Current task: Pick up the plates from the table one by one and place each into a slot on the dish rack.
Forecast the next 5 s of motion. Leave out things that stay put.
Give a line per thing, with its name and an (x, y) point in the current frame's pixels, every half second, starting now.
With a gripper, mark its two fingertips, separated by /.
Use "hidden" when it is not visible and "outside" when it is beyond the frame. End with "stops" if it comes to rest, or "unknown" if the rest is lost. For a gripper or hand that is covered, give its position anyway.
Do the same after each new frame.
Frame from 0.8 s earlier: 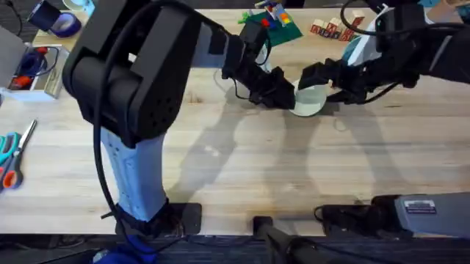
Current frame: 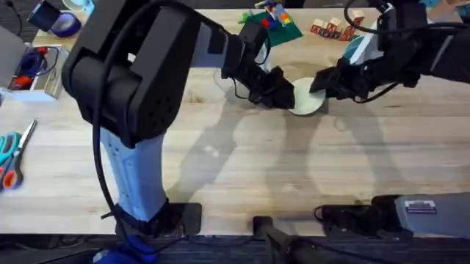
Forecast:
pale green plate: (306, 96) (307, 88) (308, 81) (355, 52) (403, 23) (427, 14) (415, 32) (397, 46) (373, 55) (370, 59) (364, 65)
robot's left gripper: (292, 105)/(292, 105) (292, 103)/(292, 103) (287, 56)/(287, 56) (253, 39)/(253, 39) (230, 38)/(258, 35) (223, 45)/(258, 42) (213, 64)/(250, 63) (207, 75)/(244, 74) stops
robot's right gripper: (314, 91)/(317, 93) (315, 88)/(316, 88) (319, 73)/(319, 73) (330, 42)/(330, 42) outside outside (422, 21)/(422, 21) (400, 37)/(400, 37) (375, 46)/(375, 46) (373, 47)/(373, 47) (364, 57)/(364, 57)

